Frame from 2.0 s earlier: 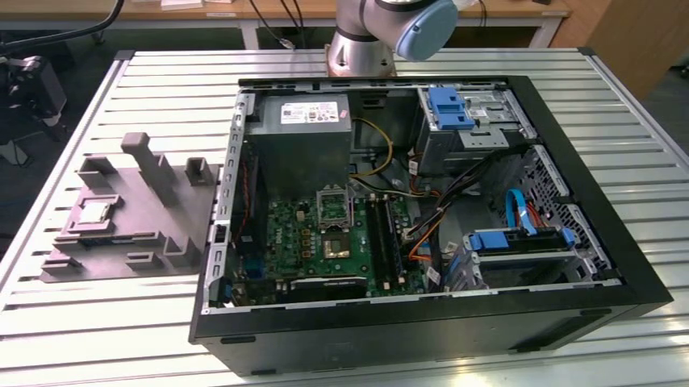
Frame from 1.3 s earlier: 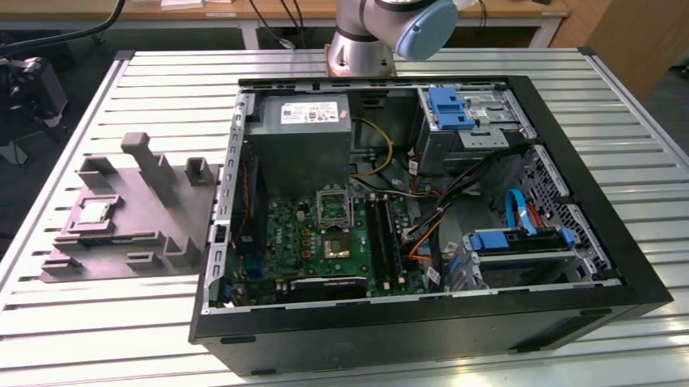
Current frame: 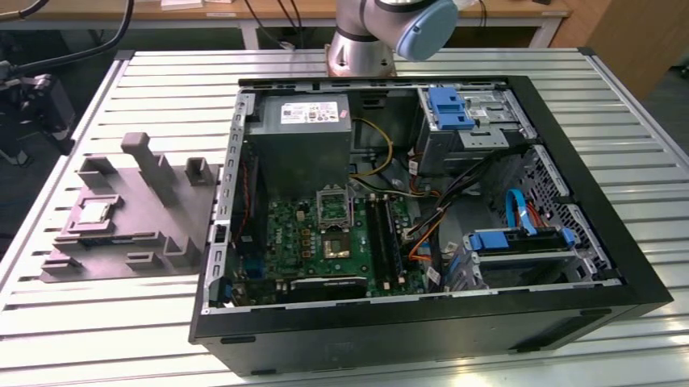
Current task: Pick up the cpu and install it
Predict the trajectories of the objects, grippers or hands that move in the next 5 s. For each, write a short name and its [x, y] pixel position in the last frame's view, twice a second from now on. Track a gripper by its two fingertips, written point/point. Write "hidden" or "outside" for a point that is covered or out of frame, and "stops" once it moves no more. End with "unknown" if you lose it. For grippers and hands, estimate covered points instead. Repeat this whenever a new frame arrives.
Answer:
gripper: [69, 156]/[24, 159] [71, 158]/[26, 161] [72, 160]/[27, 162] [74, 162]/[30, 165] [75, 163]/[30, 165] [75, 163]/[30, 165] [75, 163]/[31, 166] [78, 167]/[34, 170] [81, 172]/[38, 174] [84, 175]/[41, 178] [86, 177]/[43, 180]

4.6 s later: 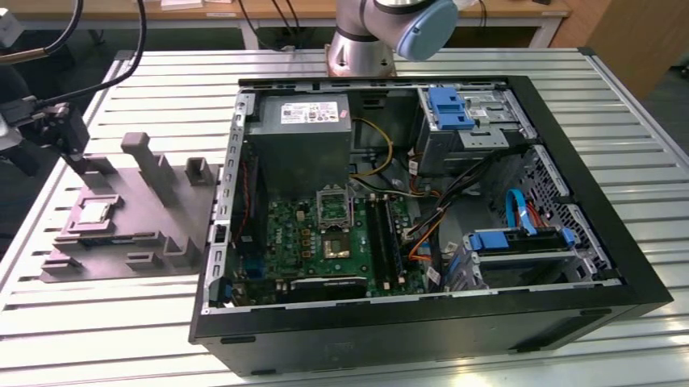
gripper: [84, 175]/[42, 178] [86, 177]/[44, 180] [88, 179]/[46, 182] [90, 183]/[49, 185] [94, 187]/[52, 190] [97, 191]/[56, 194] [99, 194]/[59, 197] stops

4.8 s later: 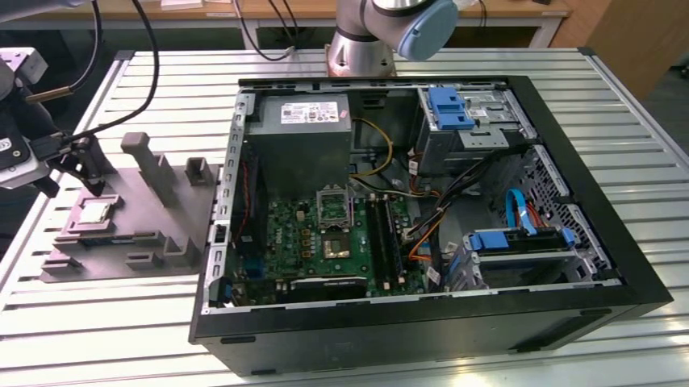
gripper: [101, 197]/[61, 199] [101, 197]/[61, 199] [102, 197]/[62, 200] [104, 200]/[65, 203] [106, 203]/[67, 205] [108, 207]/[70, 209] [110, 210]/[72, 213] [112, 214]/[75, 216] stops

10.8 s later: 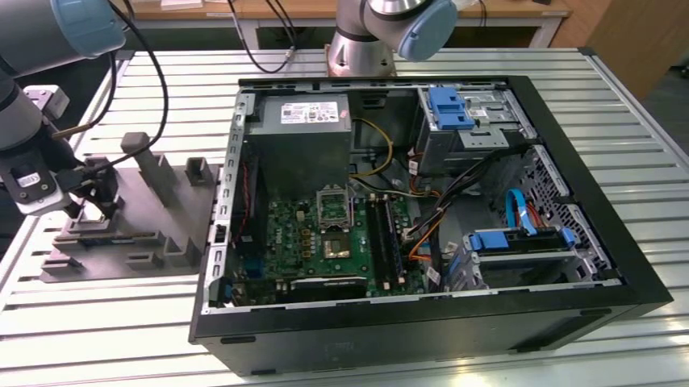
silver CPU chip: [95, 212] [95, 212] [95, 212] [95, 212] [92, 210] [89, 207] [88, 206] [88, 205] [86, 203] stops
gripper: [113, 218]/[82, 219] [113, 218]/[83, 220] [111, 218]/[85, 220] [111, 218]/[85, 220] [109, 216]/[83, 218] [107, 214]/[81, 215] [106, 214]/[81, 215] [106, 213]/[80, 214] stops

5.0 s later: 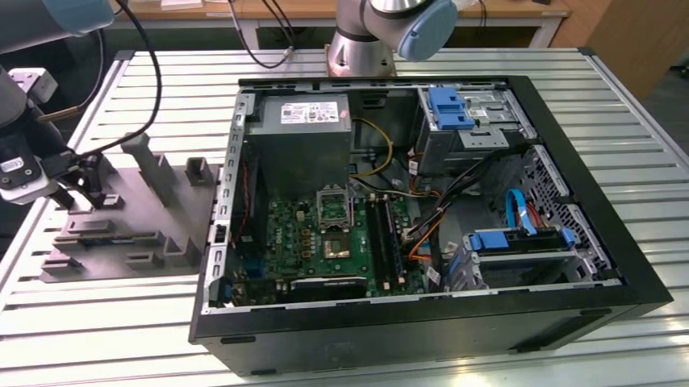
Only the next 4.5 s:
silver CPU chip: [83, 201] [82, 200] [81, 199] [79, 197] [77, 195] [74, 192] [70, 188] [67, 185] [64, 182] [61, 180]
gripper: [102, 209]/[76, 211] [101, 208]/[75, 209] [100, 207]/[73, 208] [98, 205]/[71, 206] [96, 203]/[69, 204] [94, 200]/[66, 201] [90, 196]/[62, 198] [87, 193]/[59, 194] [84, 190]/[56, 191] [81, 187]/[53, 188]

